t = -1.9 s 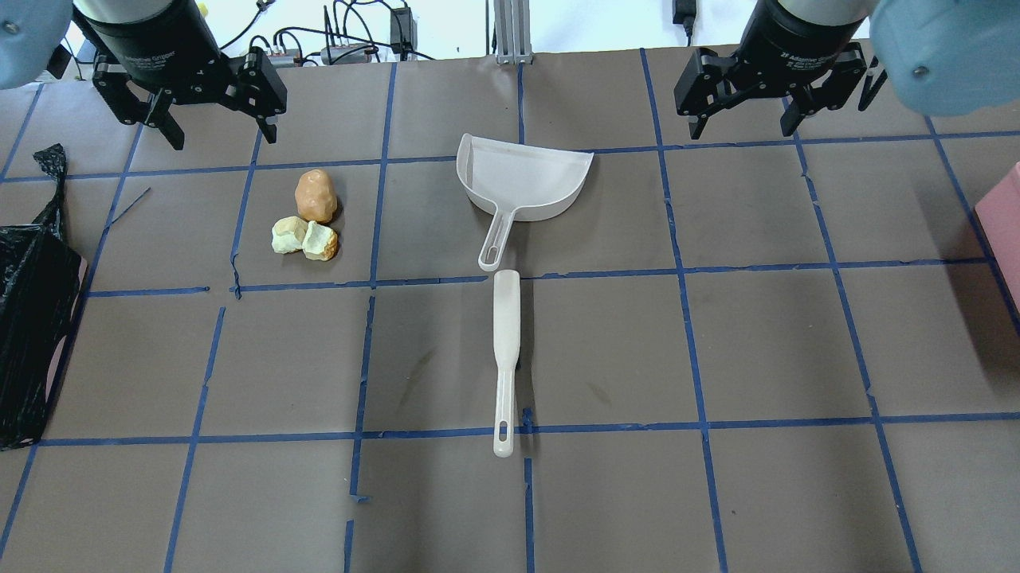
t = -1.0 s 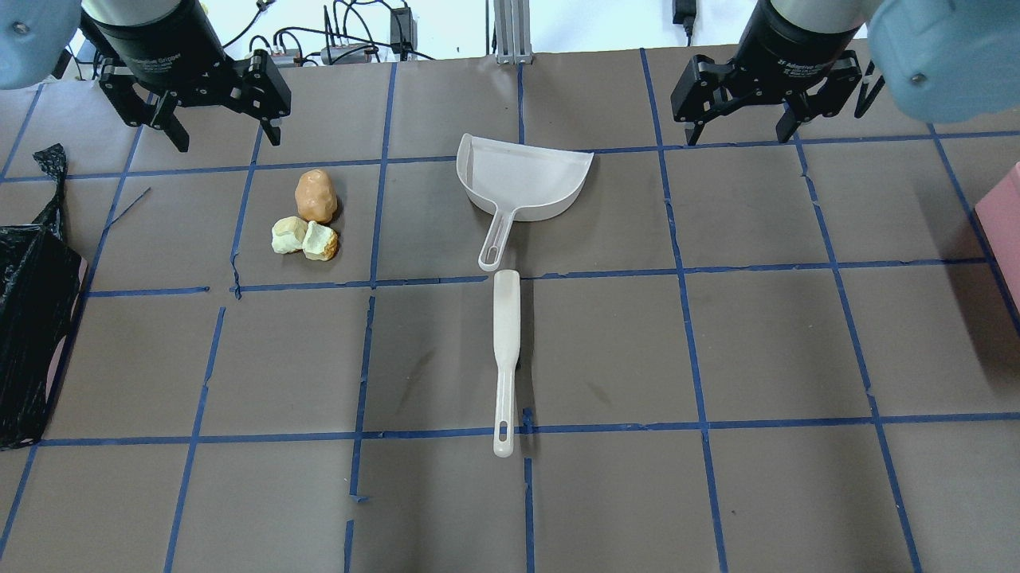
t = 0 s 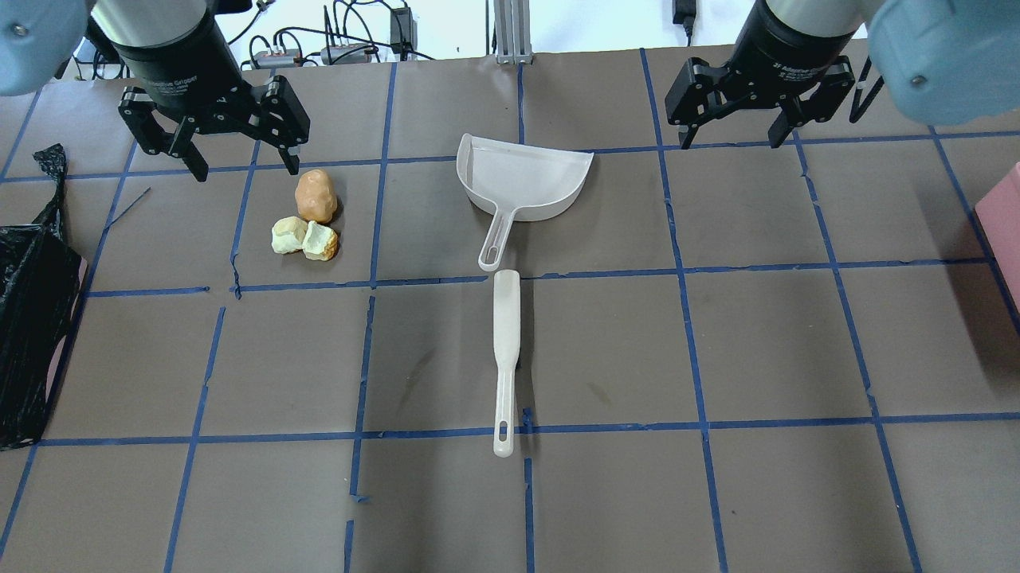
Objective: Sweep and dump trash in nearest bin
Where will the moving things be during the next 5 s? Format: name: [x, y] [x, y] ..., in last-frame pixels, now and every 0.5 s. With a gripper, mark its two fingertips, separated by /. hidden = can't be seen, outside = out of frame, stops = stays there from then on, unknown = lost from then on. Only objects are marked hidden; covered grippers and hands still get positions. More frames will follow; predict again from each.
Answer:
robot's left gripper: [210, 177]/[294, 171] [227, 187]/[308, 182] [266, 199]/[343, 199] [313, 219]/[383, 222] [387, 223]/[450, 231] [437, 222]/[494, 234] [466, 225]/[521, 239] [476, 237]/[530, 251] [477, 251]/[527, 262] [484, 254]/[522, 261] [493, 250]/[516, 254]

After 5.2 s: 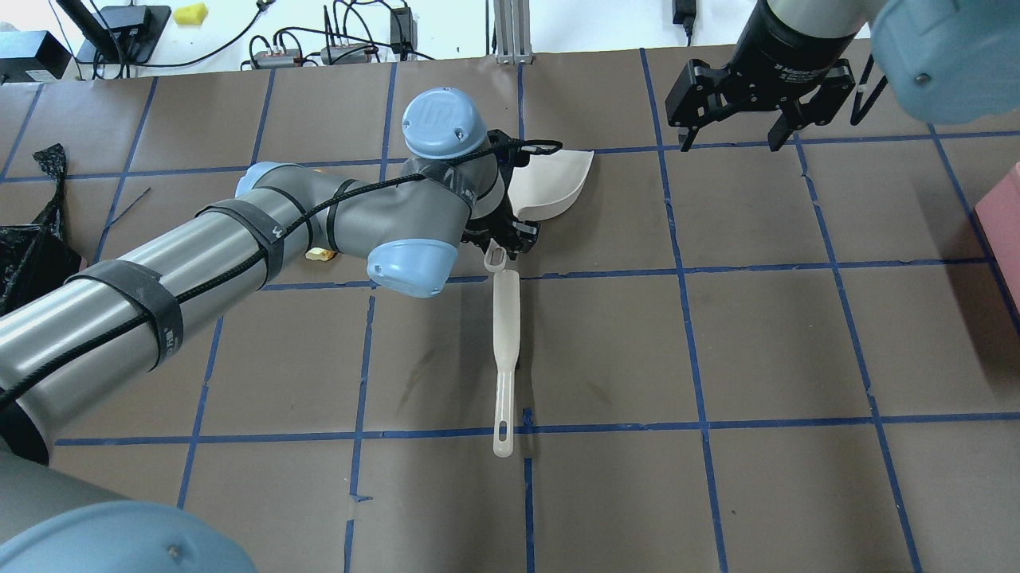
white dustpan: [521, 189] [521, 159] [499, 125] [449, 114] [367, 124] [298, 150] [249, 168] [200, 187] [176, 209] [188, 234] [201, 247]
robot's left gripper: [495, 246]/[514, 248] [493, 220]/[513, 222] [456, 184]/[476, 187] [373, 169]/[392, 176] [272, 176]/[287, 188] [171, 193]/[180, 210] [98, 204]/[102, 222] [52, 208]/[52, 226] [48, 217]/[46, 235] [75, 237]/[71, 254] [102, 243]/[98, 260]
robot's right gripper: [686, 143]/[769, 143] [686, 143]/[769, 143] [685, 143]/[768, 143] [685, 143]/[768, 143] [682, 144]/[764, 144] [681, 144]/[763, 144] [673, 146]/[755, 146] [589, 196]/[668, 191] [506, 303]/[584, 302] [465, 398]/[535, 394] [471, 423]/[533, 419]

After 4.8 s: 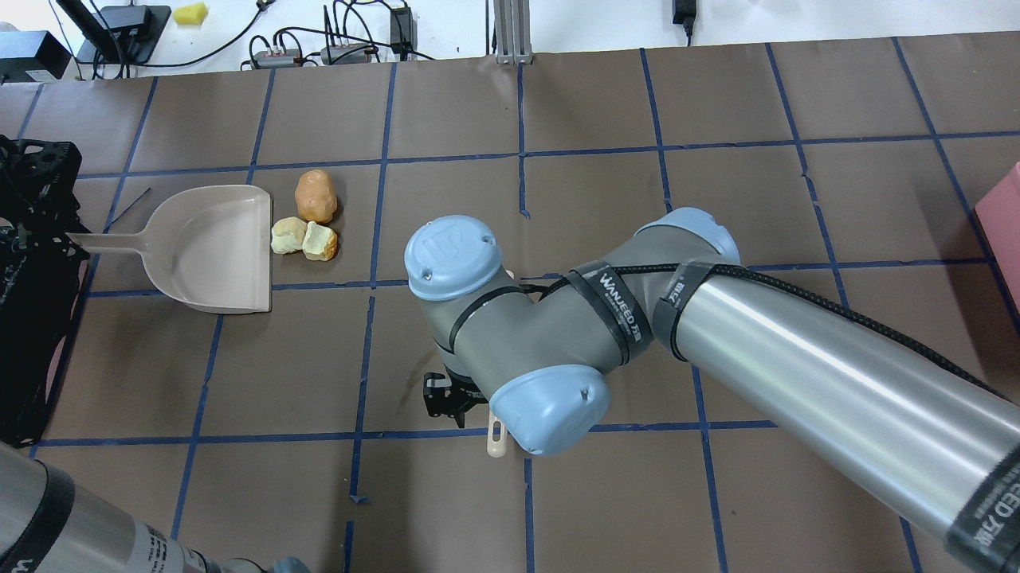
white dustpan: [194, 248] [209, 245] [215, 245] [229, 244] stops
white hand brush: [502, 358] [502, 358] [502, 358] [502, 358] [502, 358] [499, 359] [492, 347] [467, 304] [415, 239] [378, 216] [357, 237]
robot's left gripper: [90, 242]/[85, 259] [108, 244]/[104, 260] [115, 247]/[111, 263] [128, 246]/[124, 261] stops
robot's right gripper: [467, 418]/[533, 413] [473, 423]/[529, 418] [474, 421]/[523, 417] [467, 414]/[514, 409] [478, 410]/[524, 405] [487, 412]/[519, 408] [490, 408]/[508, 406] [456, 350]/[475, 351] [387, 269]/[404, 273] [351, 262]/[366, 265] [326, 283]/[342, 283]

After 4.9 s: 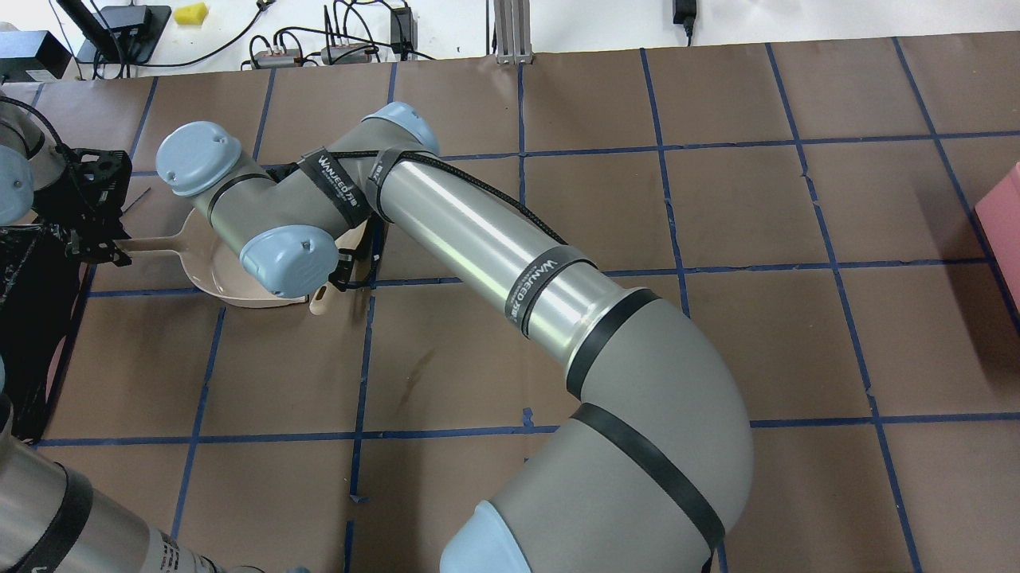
white dustpan: [233, 244] [233, 244] [235, 244] [239, 244] [238, 241] [238, 237] [227, 215] [200, 188] [113, 181] hidden hidden
white hand brush: [357, 237] hidden hidden [268, 248] hidden hidden hidden [509, 337] [507, 345] stops
brown bread roll: hidden hidden hidden hidden hidden [261, 220] [246, 200] [208, 176] [107, 173] hidden hidden
pale bread chunk: hidden hidden hidden hidden hidden [220, 253] [211, 238] [185, 217] [97, 218] hidden hidden
bread chunk with orange crust: hidden hidden hidden hidden hidden [244, 272] [236, 254] [213, 230] [127, 224] hidden hidden
robot's left gripper: [130, 249]/[127, 264] [130, 248]/[127, 264] [131, 249]/[128, 265] [135, 254]/[132, 270] [135, 254]/[132, 270] [136, 253]/[133, 269] [133, 245]/[132, 261] [95, 240]/[97, 256] outside outside outside
robot's right gripper: [330, 282]/[346, 283] [297, 283]/[313, 279] [260, 302]/[277, 296] [263, 306]/[281, 299] [327, 309]/[344, 302] [416, 345]/[436, 339] [475, 385]/[495, 381] [507, 392]/[526, 391] [510, 399]/[528, 398] [509, 408]/[533, 407] [484, 397]/[548, 394]

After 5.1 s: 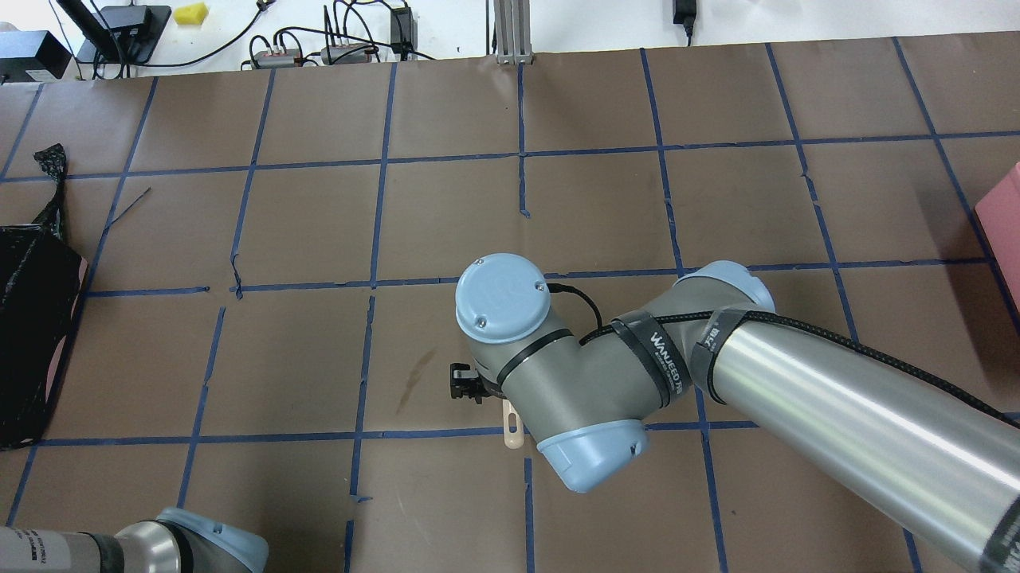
white dustpan: hidden hidden hidden hidden hidden hidden hidden hidden [4, 221] [53, 151] [182, 124]
robot's left gripper: outside outside outside outside outside outside outside outside outside outside [77, 139]/[85, 161]
robot's right gripper: [483, 392]/[548, 389] [498, 317]/[567, 315] [553, 246]/[630, 241] [651, 187]/[733, 176] [666, 172]/[749, 160] [672, 167]/[755, 154] [676, 165]/[759, 154] [688, 162]/[772, 152] stops

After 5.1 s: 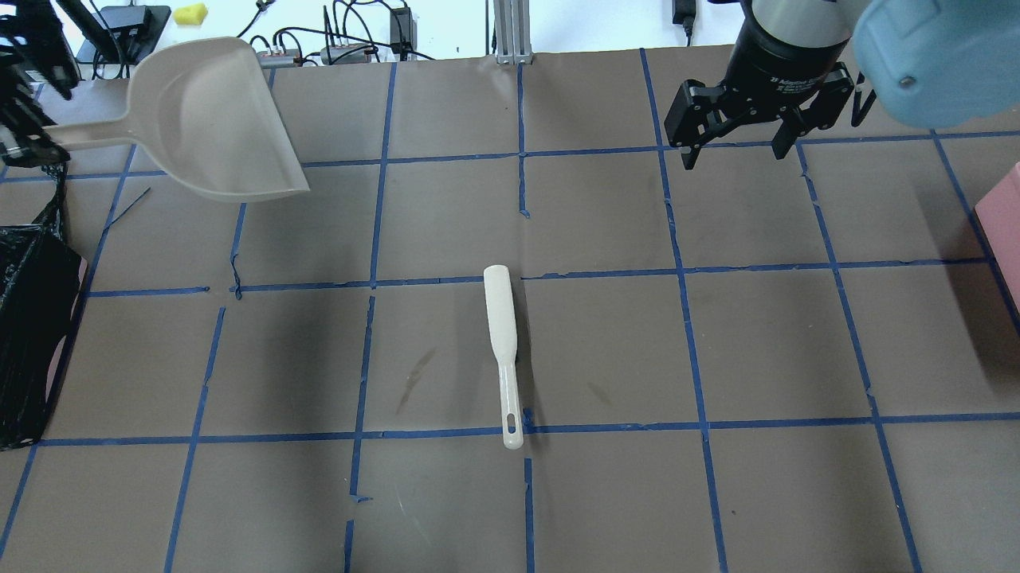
white dustpan: [201, 123] [329, 121] [398, 118] [443, 139] [487, 160] [506, 170] [500, 181] [502, 189] stops
robot's left gripper: [95, 141]/[104, 163] [226, 161]/[239, 180] [305, 179]/[323, 193] [383, 209]/[405, 215] [452, 224]/[474, 227] [484, 237]/[504, 238] [488, 246]/[509, 245] [455, 224]/[508, 221] [354, 212]/[422, 205] [274, 198]/[353, 196] [217, 176]/[300, 171]

